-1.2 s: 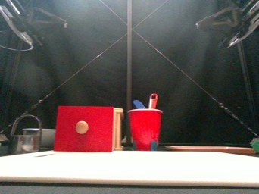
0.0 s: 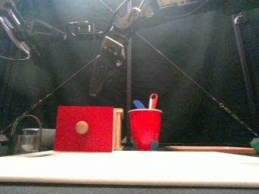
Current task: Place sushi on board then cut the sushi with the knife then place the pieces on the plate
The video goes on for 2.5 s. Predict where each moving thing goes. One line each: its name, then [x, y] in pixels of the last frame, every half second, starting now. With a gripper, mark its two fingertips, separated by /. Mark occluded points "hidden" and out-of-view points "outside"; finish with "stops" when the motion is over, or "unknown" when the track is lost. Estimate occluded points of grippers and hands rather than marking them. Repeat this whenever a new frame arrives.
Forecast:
green sushi roll: hidden hidden hidden hidden [101, 74] [159, 98]
robot's left gripper: [58, 42]/[58, 42] [60, 60]/[60, 60] [60, 64]/[60, 64] [59, 66]/[59, 66] [58, 68]/[58, 68] [60, 64]/[60, 64]
robot's right gripper: [90, 86]/[90, 89] [89, 88]/[89, 92] [92, 102]/[91, 102] [90, 108]/[90, 107] [114, 53]/[113, 58] [158, 83]/[155, 83]

